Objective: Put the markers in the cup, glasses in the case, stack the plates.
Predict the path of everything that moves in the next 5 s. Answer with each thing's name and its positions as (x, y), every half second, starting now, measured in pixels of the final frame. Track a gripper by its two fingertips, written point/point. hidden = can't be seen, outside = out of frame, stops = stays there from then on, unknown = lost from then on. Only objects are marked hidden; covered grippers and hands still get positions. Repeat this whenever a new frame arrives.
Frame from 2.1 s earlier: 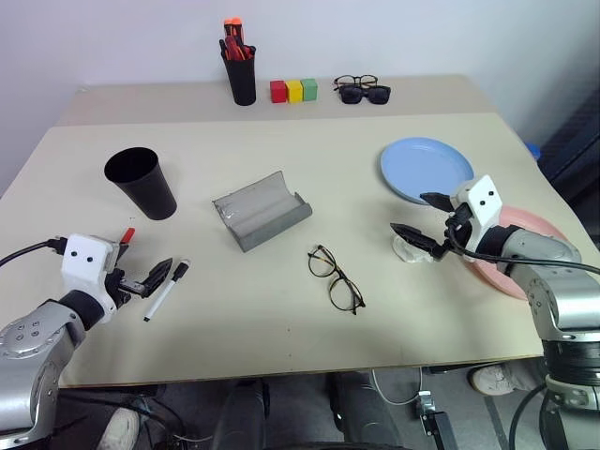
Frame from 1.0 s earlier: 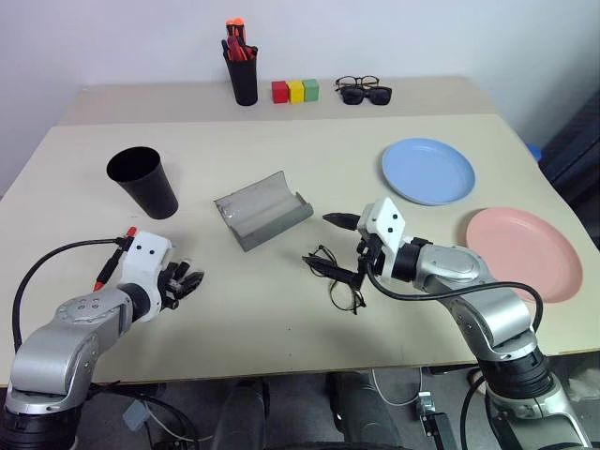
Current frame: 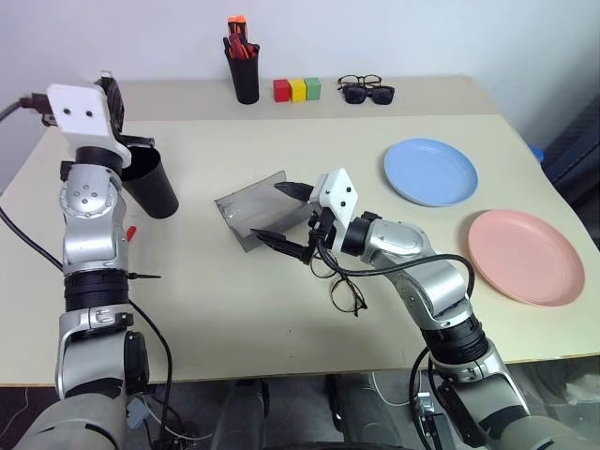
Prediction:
white marker with black cap: (111, 111) (132, 149) (155, 186) stops
red and black marker: (112, 262) (112, 262) (112, 262) (103, 255) (79, 197) (114, 103) (127, 147) hidden hidden (155, 176) (155, 176)
grey glasses case: (262, 211) (262, 211) (262, 211) (262, 211) (262, 211) (262, 211) (262, 211) (264, 210) (267, 207) (271, 205) (263, 227)
left gripper: (105, 79)/(112, 78) (61, 133)/(83, 130) (0, 192)/(40, 184) (97, 236)/(130, 240) (73, 175)/(82, 176) (102, 84)/(115, 83) (96, 112)/(129, 114) (127, 143)/(170, 149) (195, 189)/(220, 195) (262, 234)/(270, 241) (262, 237)/(264, 271)
right gripper: (249, 230)/(274, 185) (251, 232)/(275, 189) (252, 235)/(276, 191) (248, 241)/(270, 195) (250, 234)/(273, 189) (249, 208)/(277, 167) (251, 209)/(280, 168) (265, 215)/(293, 174) (289, 222)/(313, 181) (312, 230)/(334, 189) (335, 270)/(352, 234)

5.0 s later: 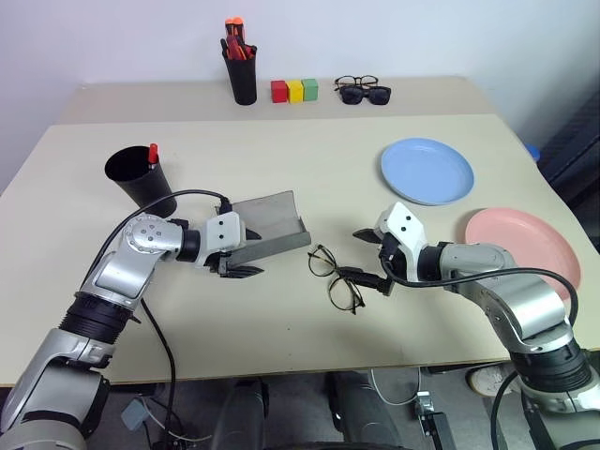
grey glasses case: (263, 227) (263, 227) (263, 227) (262, 228) (260, 229) (258, 230) (257, 232) (262, 233) (266, 237) (268, 248) (273, 276)
round thin-framed glasses: (336, 279) (336, 279) (336, 279) (322, 261) (300, 231) (278, 201) (260, 224) (266, 240) (271, 246) (272, 257) (276, 281)
left gripper: (262, 237)/(264, 271) (243, 218)/(256, 250) (237, 220)/(250, 250) (226, 225)/(242, 254) (208, 232)/(227, 258) (191, 239)/(213, 263) (180, 244)/(204, 268) (197, 210)/(213, 223) (228, 194)/(237, 199) (255, 209)/(261, 214) (266, 233)/(271, 241)
right gripper: (335, 270)/(352, 234) (342, 269)/(348, 264) (339, 268)/(358, 247) (324, 253)/(342, 234) (301, 228)/(312, 216) (278, 204)/(282, 197) (259, 225)/(259, 217) (274, 225)/(274, 201) (303, 230)/(311, 198) (330, 246)/(346, 217) (331, 237)/(347, 208)

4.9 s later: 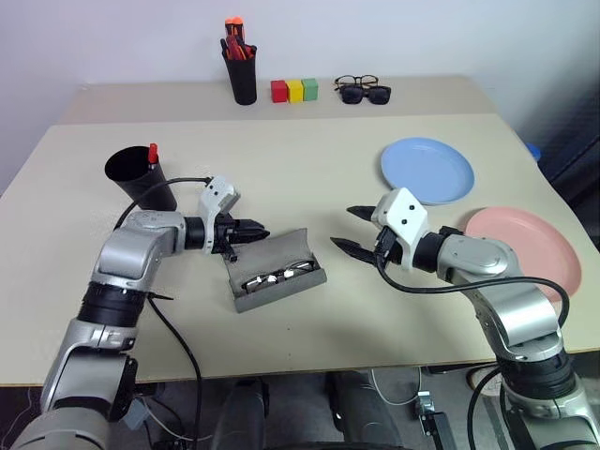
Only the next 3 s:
grey glasses case: (274, 270) (270, 299) stops
round thin-framed glasses: (277, 277) (272, 299) hidden hidden hidden hidden hidden
blue plate: (427, 171) (427, 171) (427, 171) (458, 166) (489, 161) (535, 209) (530, 252)
left gripper: (264, 226)/(270, 233) (272, 263)/(277, 273) (267, 253)/(273, 262) (270, 237)/(277, 246) (274, 221)/(280, 230) (274, 227)/(280, 236) (266, 234)/(273, 243)
right gripper: (330, 238)/(346, 209) (333, 232)/(349, 204) (377, 206)/(396, 194) (421, 201)/(434, 191) (466, 195)/(472, 188) (467, 226)/(478, 216) (408, 249)/(427, 235)

